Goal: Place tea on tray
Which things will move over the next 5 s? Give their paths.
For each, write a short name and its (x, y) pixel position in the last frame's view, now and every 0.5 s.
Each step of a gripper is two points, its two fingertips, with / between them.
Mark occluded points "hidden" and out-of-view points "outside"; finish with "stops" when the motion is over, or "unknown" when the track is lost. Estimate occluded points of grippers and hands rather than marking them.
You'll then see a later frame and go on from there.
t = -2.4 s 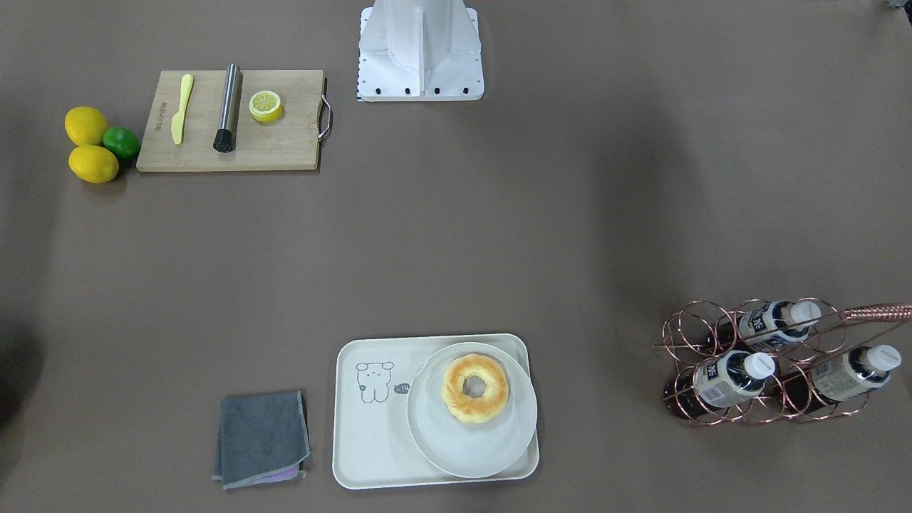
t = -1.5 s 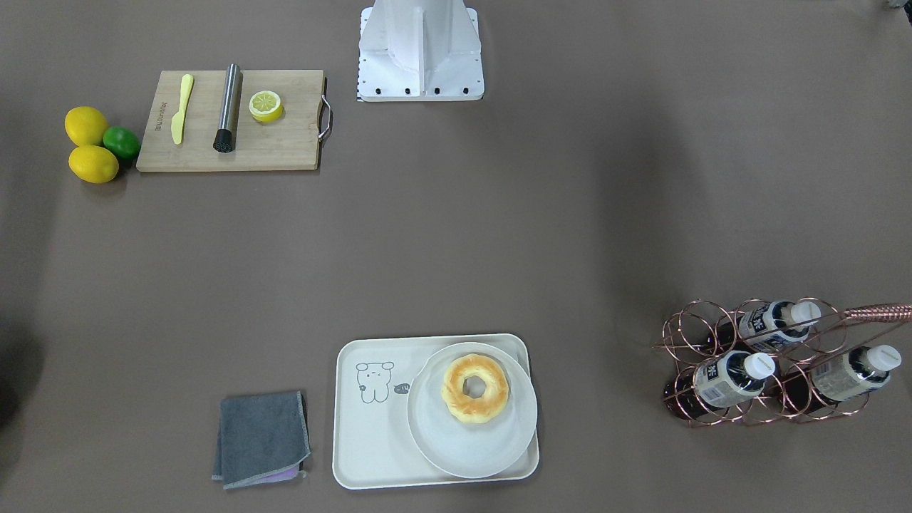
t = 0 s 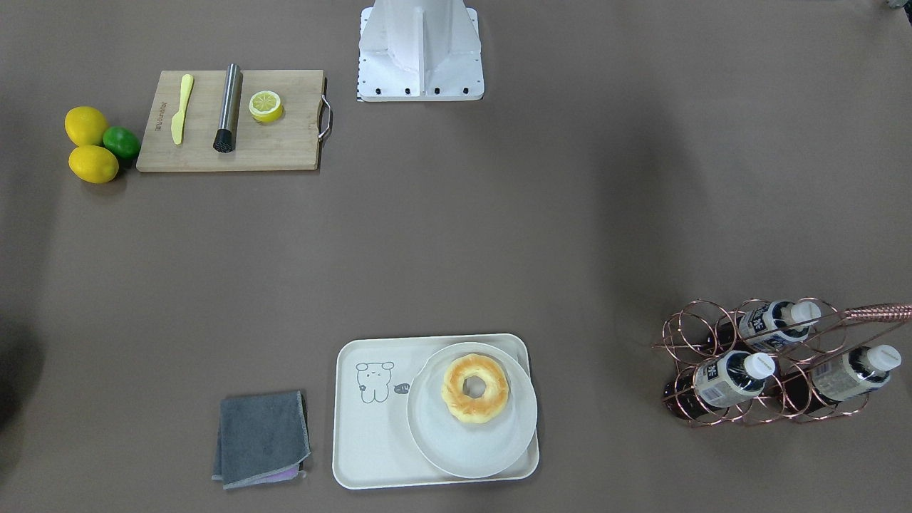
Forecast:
robot's left gripper: outside outside outside outside outside outside/(900, 197) (902, 206)/(837, 191) (891, 211)/(825, 196) (853, 233)/(787, 223) (831, 273)/(766, 269) (831, 292)/(767, 289)

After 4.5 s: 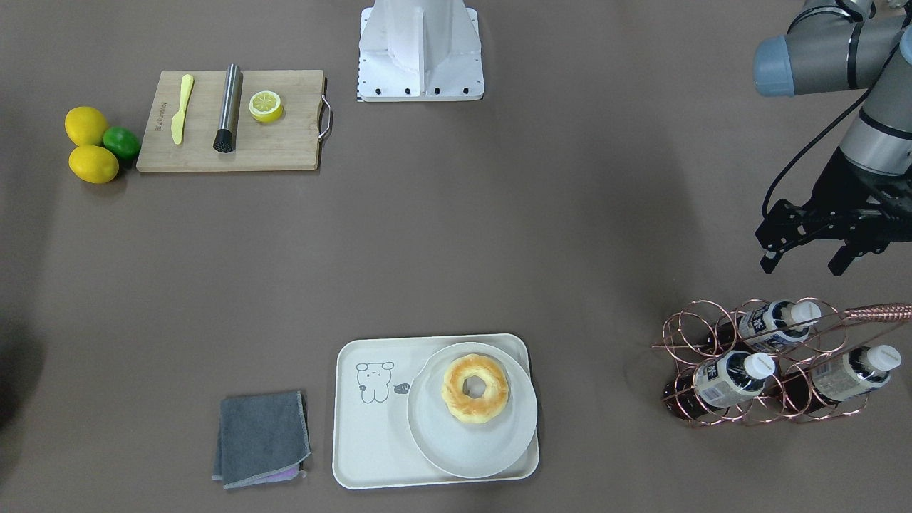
tea bottle with white cap: (758, 326) (758, 326) (758, 326) (758, 326) (758, 326) (760, 325) (763, 324) (777, 319) (807, 308) (783, 275) (760, 243)
robot's left gripper: (831, 273)/(766, 269) (832, 292)/(767, 289) (831, 303)/(770, 301) (827, 314)/(776, 313) (832, 321)/(781, 320) (829, 321)/(783, 319) (813, 319)/(790, 318) (837, 317)/(813, 315) (883, 293)/(856, 291) (911, 259)/(882, 258) (843, 219)/(817, 219)

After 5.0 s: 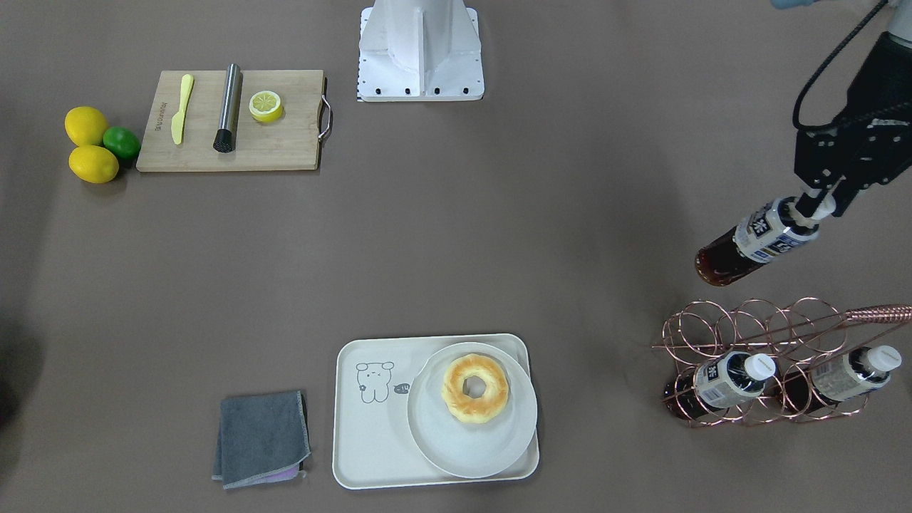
tea bottle with white cap: (758, 241) (659, 203) (573, 187) (493, 182) (447, 180) (433, 180) stops
robot's left gripper: (834, 215)/(808, 215) (715, 167)/(691, 169) (607, 151)/(584, 154) (518, 145)/(496, 148) (456, 141)/(435, 144) (447, 143)/(427, 146) (446, 144)/(427, 147) (448, 146)/(428, 149) (465, 140)/(413, 148) (477, 122)/(416, 123) (524, 142)/(464, 145)

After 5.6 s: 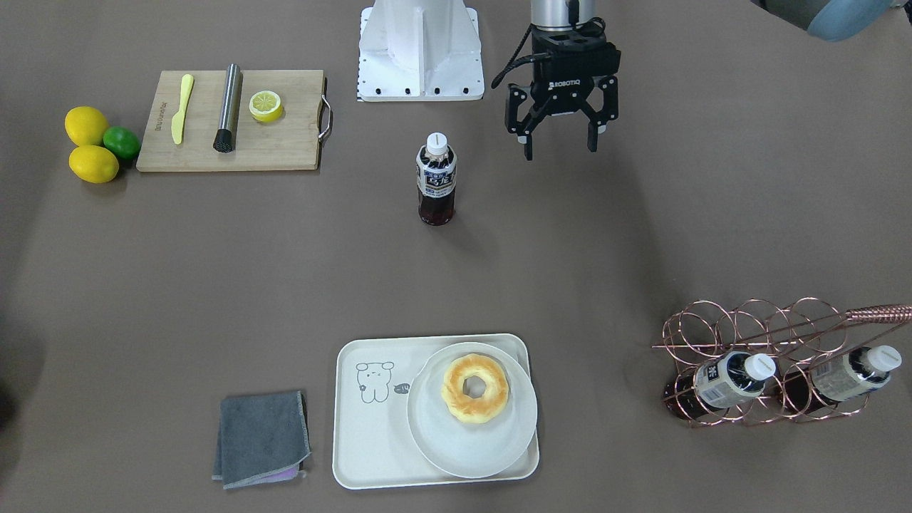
robot's left gripper: (590, 150)/(532, 157) (681, 152)/(620, 159) (837, 153)/(766, 159) outside outside outside stops
robot's right gripper: outside outside outside (101, 161)/(38, 167) (258, 121)/(191, 121) (372, 107)/(308, 106) (433, 130)/(372, 130) (454, 139)/(394, 138) (463, 148)/(405, 147) (463, 147)/(409, 146) (457, 150)/(415, 149)

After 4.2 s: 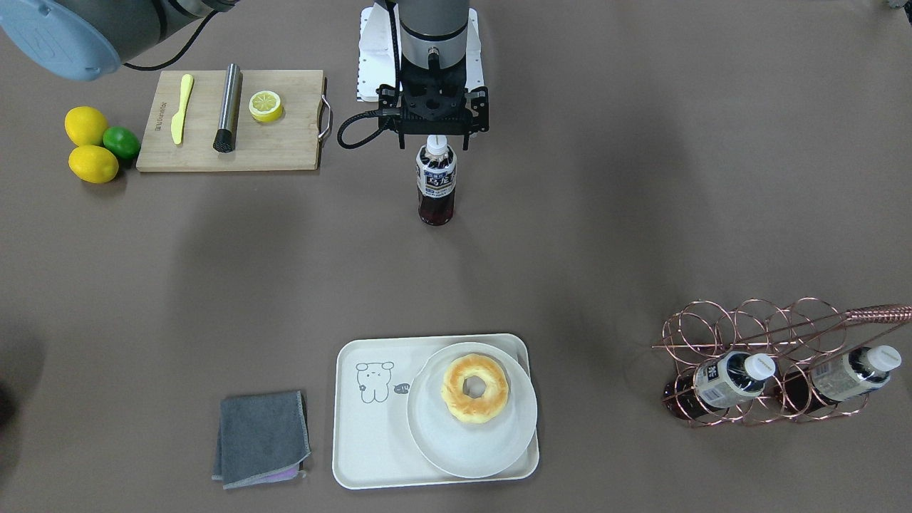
tea bottle with white cap: (436, 182) (436, 182) (436, 182) (428, 202) (406, 260) (383, 317) (366, 373) (361, 406) stops
robot's right gripper: (464, 147)/(406, 147) (463, 147)/(411, 146) (447, 152)/(425, 152) (449, 150)/(428, 150) (441, 154)/(418, 153) (392, 244)/(366, 241) (359, 354)/(331, 351) (360, 389)/(332, 386) (365, 391)/(339, 388) stops

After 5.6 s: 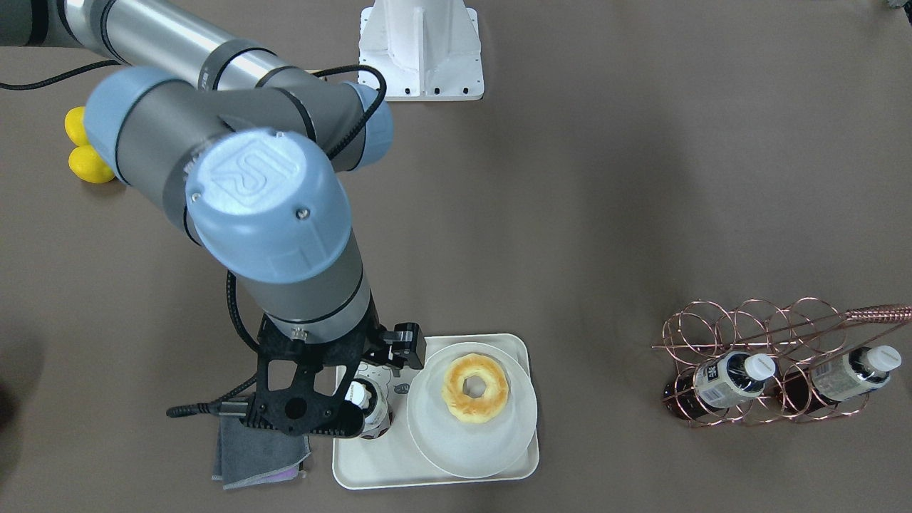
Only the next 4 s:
robot's right gripper: (391, 369)/(312, 362) (348, 272)/(266, 263) (162, 240)/(80, 236) outside outside outside outside stops

